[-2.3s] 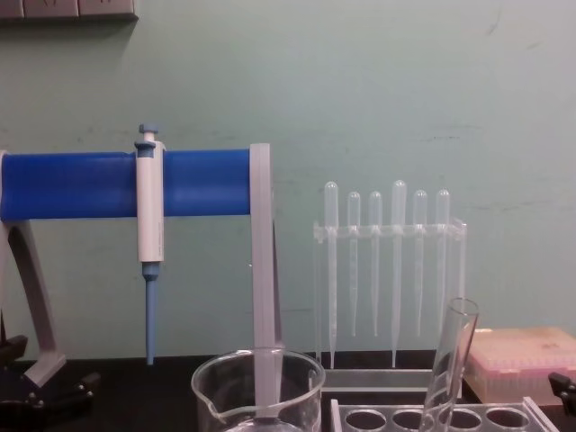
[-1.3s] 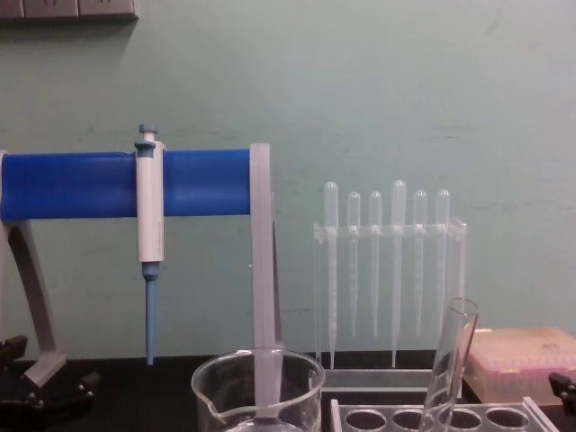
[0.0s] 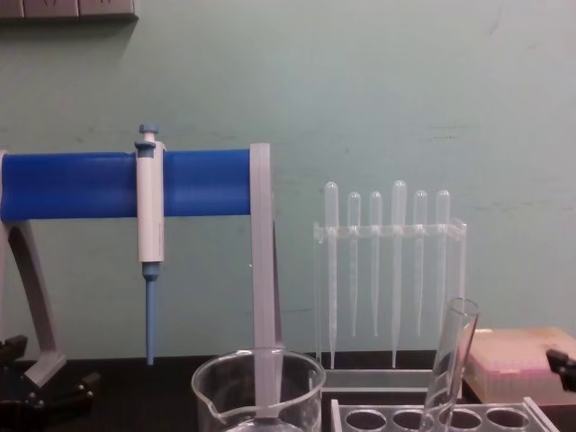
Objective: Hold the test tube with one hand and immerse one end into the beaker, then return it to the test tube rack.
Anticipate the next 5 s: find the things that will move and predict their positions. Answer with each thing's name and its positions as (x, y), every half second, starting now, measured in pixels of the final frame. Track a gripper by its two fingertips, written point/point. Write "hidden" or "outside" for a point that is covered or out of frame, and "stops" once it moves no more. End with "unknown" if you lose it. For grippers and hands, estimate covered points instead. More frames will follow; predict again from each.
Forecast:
glass test tube: (440, 403) (440, 403) (440, 403) (440, 403) (440, 403) (440, 403) (440, 403) (440, 389) (439, 371) (438, 341) (431, 276)
robot's right gripper: (555, 357)/outside (547, 368)/outside (538, 424)/(557, 361) (500, 409)/(504, 344) (448, 395)/(457, 333) (423, 386)/(434, 327) (424, 381)/(434, 331) (428, 365)/(433, 342) (433, 360)/(435, 345) (424, 267)/(426, 256) (410, 219)/(411, 211)

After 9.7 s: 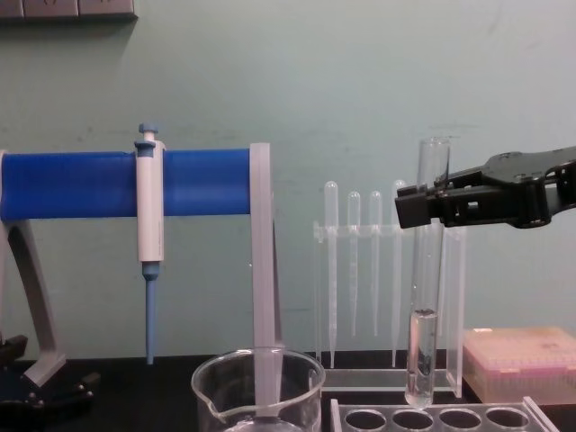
glass test tube: (428, 272) (428, 271) (350, 202) (284, 215) (269, 276) (267, 343) (269, 380) (269, 389) stops
robot's right gripper: (405, 215)/(406, 207) (404, 212)/(405, 204) (332, 132)/(334, 127) (256, 151)/(260, 147) (243, 226)/(247, 219) (238, 305)/(243, 294) (243, 333)/(248, 321) (246, 348)/(252, 334) stops

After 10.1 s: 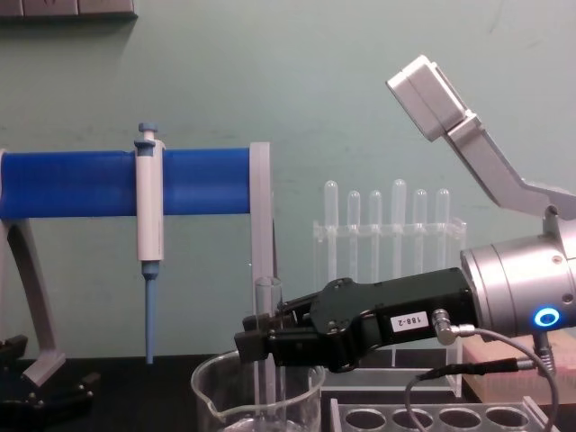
glass test tube: (269, 392) (269, 392) (269, 392) (269, 392) (269, 380) (269, 319) (306, 233) (388, 234) (445, 294) (445, 330) (446, 350)
robot's right gripper: (246, 348)/(251, 334) (246, 347)/(251, 334) (246, 347)/(251, 334) (246, 347)/(251, 334) (246, 347)/(251, 334) (244, 289)/(249, 277) (282, 149)/(287, 141) (396, 167)/(399, 157) (429, 250)/(432, 237) (425, 275)/(428, 262) (429, 309)/(433, 294)

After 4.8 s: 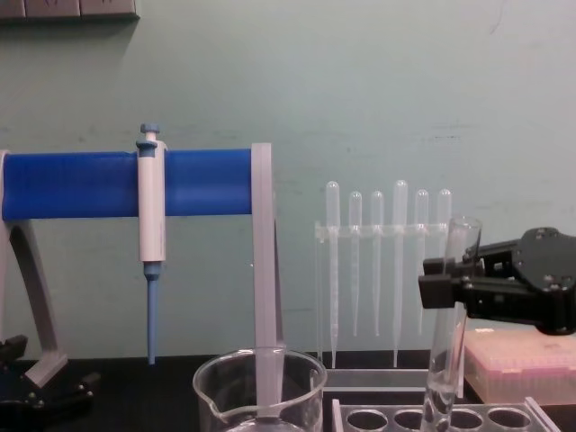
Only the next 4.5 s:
glass test tube: (445, 345) (446, 359) (447, 372) (445, 396) stops
robot's right gripper: (429, 296)/(432, 282) (432, 327)/(436, 312) (432, 341)/(436, 326) (428, 346)/(434, 320) (429, 315)/(447, 264) (513, 203)/(567, 173) (553, 272)/outside (551, 306)/outside (550, 303)/outside (550, 301)/outside

